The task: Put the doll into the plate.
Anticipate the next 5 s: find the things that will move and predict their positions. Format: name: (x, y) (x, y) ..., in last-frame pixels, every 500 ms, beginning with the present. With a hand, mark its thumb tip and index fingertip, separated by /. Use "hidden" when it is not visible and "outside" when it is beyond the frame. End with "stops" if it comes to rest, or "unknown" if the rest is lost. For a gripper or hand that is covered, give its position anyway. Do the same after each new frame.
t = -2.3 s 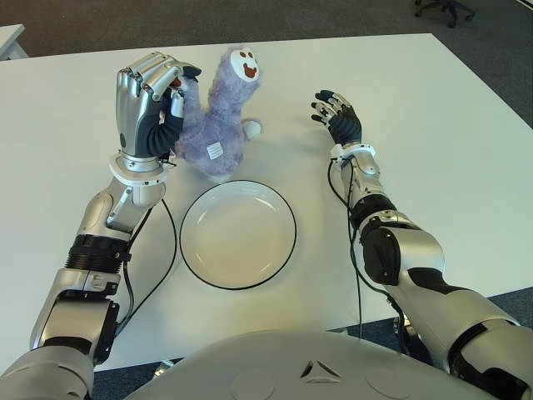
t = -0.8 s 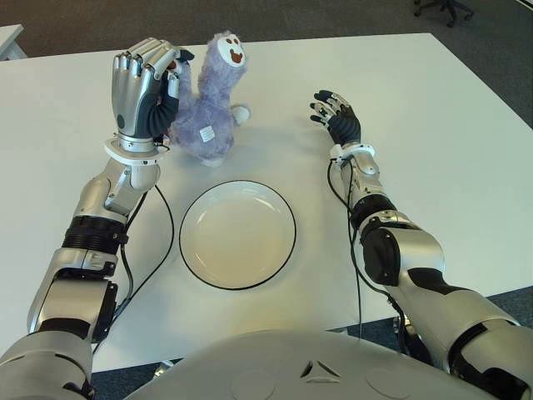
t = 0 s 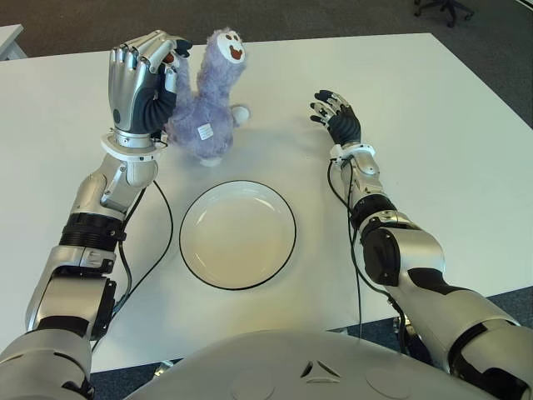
purple plush bunny doll: (202, 102) (202, 97) (202, 93) (208, 98) (214, 104) (220, 109) (225, 124) (227, 131) stops
left robot hand: (171, 60)/(190, 47) (168, 52)/(189, 40) (165, 45)/(185, 33) (170, 53)/(194, 41) (175, 60)/(203, 49) (181, 68)/(212, 57) (187, 83)/(220, 87) (188, 90)/(220, 98) stops

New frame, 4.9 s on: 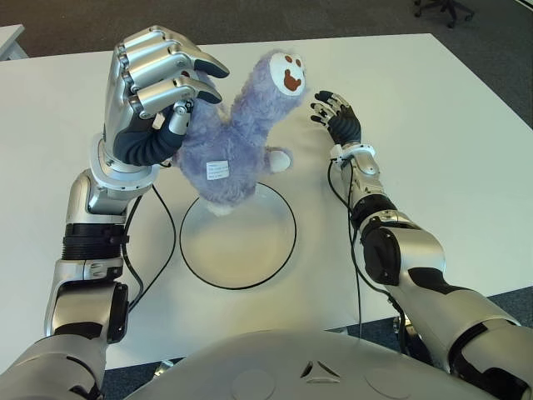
purple plush bunny doll: (227, 133) (229, 135) (229, 136) (230, 137) (233, 142) (252, 170) (251, 167) (251, 169) stops
left robot hand: (187, 92)/(221, 100) (189, 93)/(223, 102) (190, 94)/(224, 104) (190, 96)/(225, 105) (196, 105)/(231, 112) (236, 160)/(268, 155) (240, 165)/(272, 167) (235, 163)/(268, 166) (234, 166)/(267, 171) stops

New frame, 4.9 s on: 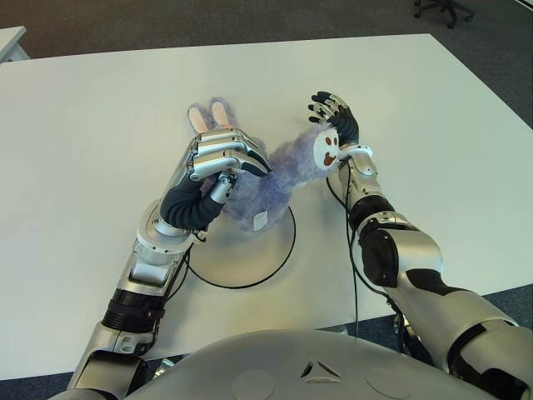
left robot hand: (233, 167)/(266, 174) (235, 165)/(267, 174) (229, 174)/(258, 183) (224, 179)/(259, 179) (222, 177)/(254, 169) (223, 174)/(246, 164) (224, 172)/(246, 162) (223, 174)/(246, 167) (218, 174)/(242, 169) (208, 173)/(230, 168) (202, 173)/(201, 155)

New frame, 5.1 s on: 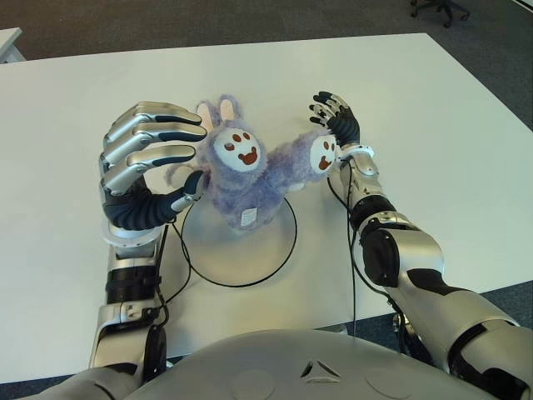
left robot hand: (201, 173)/(195, 152) (220, 214)/(184, 154) (175, 165)/(140, 124) (55, 92)/(48, 97) (37, 96)/(40, 102) (67, 89)/(65, 96) (71, 88)/(70, 94) (72, 87)/(72, 93) (67, 87)/(72, 91) (63, 88)/(81, 89) (65, 88)/(88, 84)

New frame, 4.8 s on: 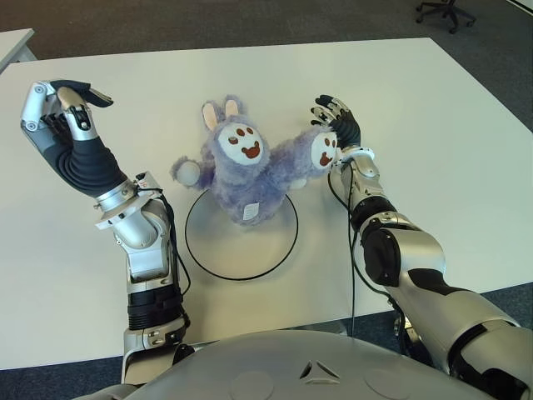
left robot hand: (63, 88)/(90, 87) (67, 89)/(85, 80) (72, 89)/(80, 74) (71, 87)/(81, 73) (95, 93)/(91, 71) (126, 100)/(103, 69) (141, 111)/(102, 57) (142, 107)/(103, 56) (147, 108)/(107, 63) (150, 107)/(110, 68) (150, 103)/(113, 66)
right robot hand: (316, 110)/(321, 96) (316, 110)/(320, 96) (315, 111)/(320, 97) (315, 110)/(320, 96) (318, 109)/(324, 95) (323, 108)/(329, 94) stops

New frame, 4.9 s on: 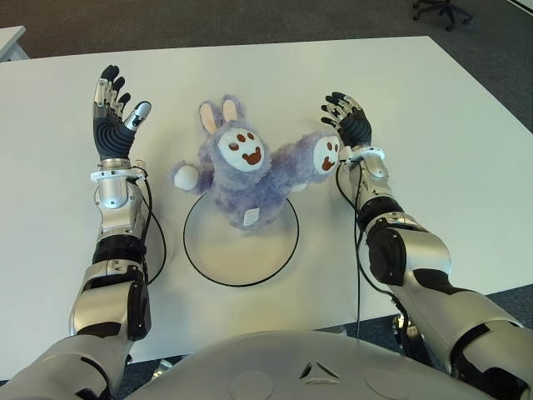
left robot hand: (149, 103)/(112, 66) (152, 102)/(117, 68) (152, 101)/(119, 68) (154, 102)/(123, 73) (155, 103)/(127, 79) (159, 104)/(132, 82) (163, 105)/(136, 84) (165, 107)/(141, 89) (168, 109)/(147, 93) stops

